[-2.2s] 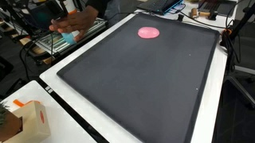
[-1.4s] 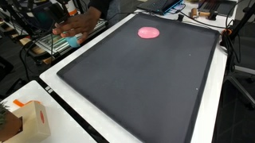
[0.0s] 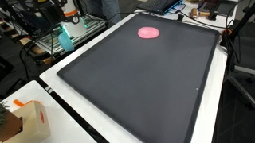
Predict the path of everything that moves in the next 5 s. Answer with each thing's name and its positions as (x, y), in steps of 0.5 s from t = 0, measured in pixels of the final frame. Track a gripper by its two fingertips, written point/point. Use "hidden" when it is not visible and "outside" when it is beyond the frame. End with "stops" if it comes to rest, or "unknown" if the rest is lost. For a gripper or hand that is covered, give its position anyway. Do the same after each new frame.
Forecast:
blue spoon-shaped tool: (66, 41) (66, 41) (66, 41) (77, 38) (100, 30) (118, 23) (128, 26) (132, 30) (134, 35) (136, 36) (139, 34)
gripper: (50, 25)/(65, 21) (50, 25)/(65, 21) (51, 25)/(65, 21) (57, 24)/(70, 20) (90, 22)/(96, 14) (110, 19)/(112, 10) (121, 23)/(122, 15) (127, 28)/(128, 20) (129, 33)/(130, 25) (132, 33)/(133, 26) (136, 29)/(137, 22)

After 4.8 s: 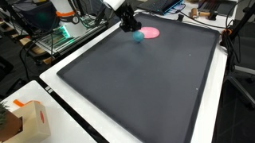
blue spoon-shaped tool: (138, 36) (141, 30) (144, 23) (144, 22) (147, 20) (148, 19) (148, 17) (149, 17) (150, 19) (151, 22) (152, 24)
gripper: (134, 31)/(135, 25) (139, 23)/(139, 18) (142, 14)/(141, 9) (141, 14)/(141, 9) (144, 11)/(144, 7) (147, 10)/(148, 7) (150, 1)/(150, 1) (151, 1)/(152, 3) (152, 6)/(153, 8) (154, 8)/(155, 11) (155, 10)/(156, 14)

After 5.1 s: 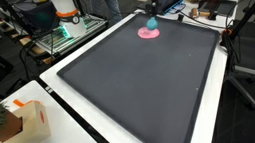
blue spoon-shaped tool: (152, 24) (153, 25) (155, 25) (160, 22) (159, 18) (157, 12) (153, 7) (150, 3) (150, 2) (150, 4) (151, 9)
gripper: (155, 11)/(156, 14) (156, 12)/(157, 16) (158, 11)/(159, 15) (163, 7)/(164, 11) (163, 3)/(164, 5) outside outside outside outside outside (151, 6)/outside

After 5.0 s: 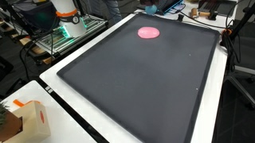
blue spoon-shaped tool: (151, 9) (150, 16) (149, 23) (148, 26) (148, 27) (148, 27) (148, 27) (148, 27) hidden hidden hidden
gripper: (151, 6)/outside (148, 16)/(149, 8) (145, 23)/(147, 15) (146, 26)/(148, 18) (146, 27)/(148, 20) (146, 29)/(148, 21) (146, 29)/(148, 22) (147, 28)/(149, 21) (146, 30)/(148, 22) (145, 31)/(147, 24) (144, 32)/(146, 24)

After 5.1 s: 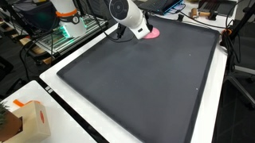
blue spoon-shaped tool: hidden hidden hidden hidden (151, 16) (149, 12) (149, 9) (148, 6) (148, 6) (146, 7) (144, 8)
gripper: (145, 32)/(147, 24) (145, 31)/(147, 23) (146, 29)/(148, 21) (149, 21)/(151, 14) (151, 12)/(153, 5) (150, 5)/outside outside outside outside outside outside

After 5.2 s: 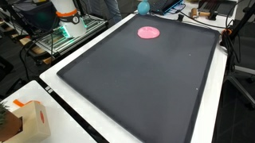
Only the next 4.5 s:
blue spoon-shaped tool: (143, 8) (142, 10) (142, 14) (141, 18) (140, 21) (141, 23) (145, 25) (147, 26) (147, 23) (147, 19)
gripper: outside outside outside/(151, 5) (147, 5)/(150, 10) (146, 8)/(150, 14) (147, 10)/(151, 15) (152, 13)/(154, 18) (154, 14)/(156, 18) (154, 9)/(156, 13) (153, 5)/(156, 9)

